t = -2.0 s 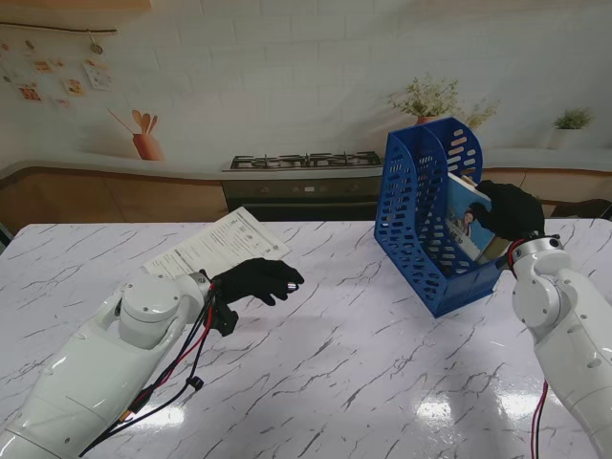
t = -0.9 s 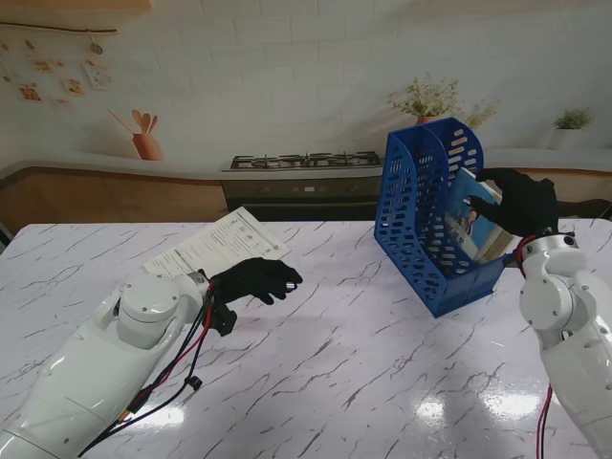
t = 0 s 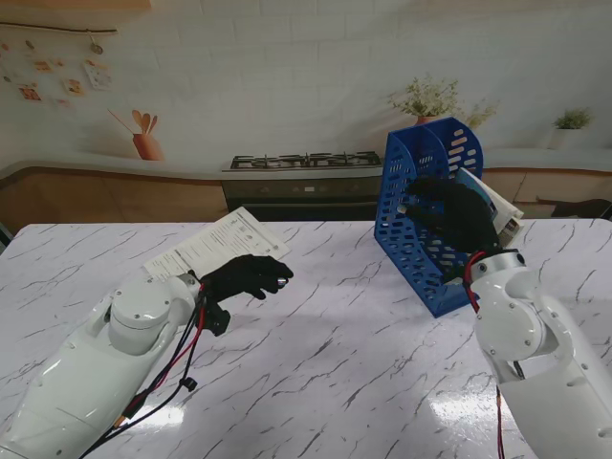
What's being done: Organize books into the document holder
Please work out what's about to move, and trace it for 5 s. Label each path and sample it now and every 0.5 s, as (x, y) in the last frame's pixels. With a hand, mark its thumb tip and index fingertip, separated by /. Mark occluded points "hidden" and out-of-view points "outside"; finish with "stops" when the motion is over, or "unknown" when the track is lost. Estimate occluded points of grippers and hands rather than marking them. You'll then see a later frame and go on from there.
white printed paper booklet: (217, 260) (217, 260) (217, 260) (217, 260) (230, 278) (249, 303) (249, 303) (250, 304) (260, 306) (296, 314) (303, 317)
left hand: (284, 282)/(292, 274) (260, 277)/(266, 266) (235, 272)/(237, 260) (230, 277)/(226, 269) (244, 290)/(239, 289) (264, 307)/(259, 314) (248, 299)/(243, 305) (232, 290)/(226, 296) (229, 291)/(223, 297) (260, 310)/(255, 318) (254, 291)/(247, 296)
right hand: (401, 208)/(408, 188) (363, 247)/(365, 232) (355, 262)/(357, 249) (349, 268)/(349, 256) (350, 274)/(350, 263) (353, 281)/(352, 272) (351, 283)/(350, 274) (350, 285)/(348, 277) (349, 287)/(347, 279) (345, 300)/(345, 293) (330, 306)/(328, 302)

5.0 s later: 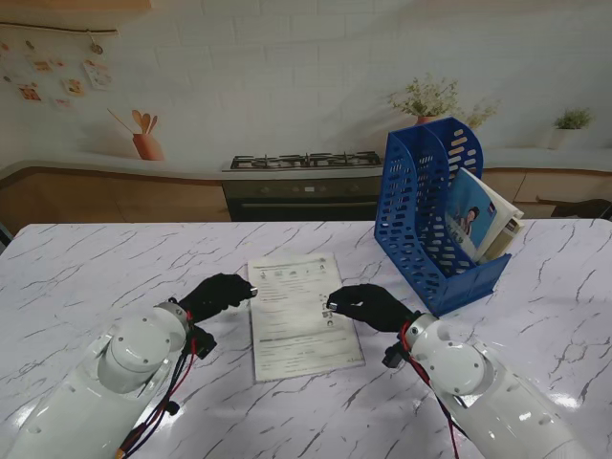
white printed paper booklet: (303, 317) (317, 322) (330, 328) (340, 333) (343, 339) (344, 353) (344, 358) stops
left hand: (254, 291)/(247, 296) (272, 300)/(266, 306) (290, 309)/(285, 315) (299, 311)/(295, 318) (287, 299)/(282, 305) (285, 299)/(279, 305) (277, 302)/(272, 307) (279, 303)/(274, 310) (287, 303)/(280, 314) (294, 302)/(287, 318) (303, 310)/(294, 319)
right hand: (330, 306)/(328, 302) (334, 331)/(333, 332) (338, 355)/(337, 363) (344, 369)/(343, 381) (353, 359)/(352, 370) (354, 373)/(353, 384) (364, 335)/(370, 339) (368, 316)/(378, 319) (369, 314)/(381, 317) stops

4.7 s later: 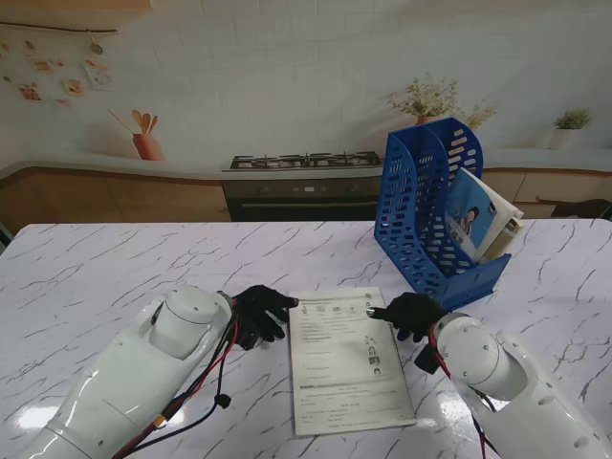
white printed paper booklet: (347, 360) (348, 361) (345, 359) (336, 352) (334, 332) (333, 313) (331, 295) (332, 287) (334, 286) (342, 283) (365, 260)
left hand: (296, 302)/(289, 319) (307, 314)/(297, 319) (310, 319)/(301, 314) (303, 313)/(298, 300) (303, 295)/(299, 278) (304, 279)/(301, 258) (304, 263)/(302, 239) (308, 255)/(305, 233) (310, 250)/(308, 230) (311, 245)/(308, 226) (302, 246)/(303, 230)
right hand: (369, 312)/(383, 316) (366, 311)/(380, 315) (365, 306)/(379, 309) (369, 292)/(380, 295) (365, 266)/(373, 261) (357, 243)/(363, 230) (350, 220)/(354, 200) (350, 226)/(356, 200) (355, 226)/(356, 205) (363, 221)/(363, 202) (386, 200)/(391, 180)

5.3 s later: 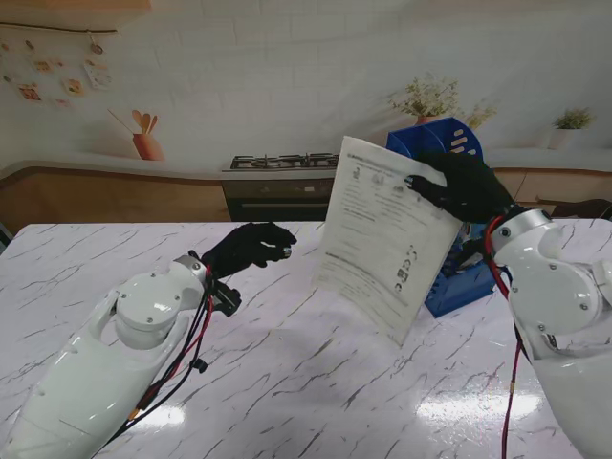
white printed paper booklet: (387, 239) (436, 218) (483, 206) (501, 200) (494, 189) (474, 177) (461, 175) (456, 183) (454, 195) (451, 206) (452, 208)
left hand: (289, 252)/(295, 240) (278, 268)/(286, 258) (272, 282)/(278, 273) (271, 285)/(278, 277) (269, 287)/(275, 279) stops
right hand: (407, 181)/(414, 160) (458, 159)/(467, 134) (510, 144)/(519, 121) (529, 139)/(540, 117) (521, 131)/(530, 110) (494, 122)/(504, 102) (476, 123)/(483, 104) (468, 137)/(473, 119) (463, 156)/(466, 138) (458, 174)/(460, 157) (455, 181)/(459, 163)

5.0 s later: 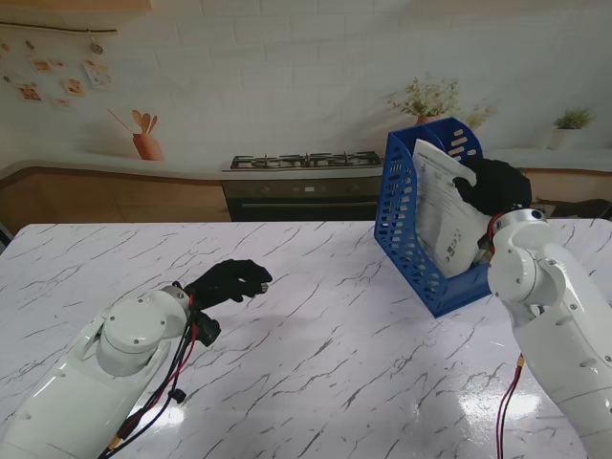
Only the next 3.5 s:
right hand: (455, 181)/(459, 163) (447, 177)/(458, 160) (443, 162)/(458, 138) (395, 171)/(409, 150) (379, 220)/(386, 203) (364, 267)/(364, 254) (364, 292)/(366, 283) (363, 296)/(366, 286)

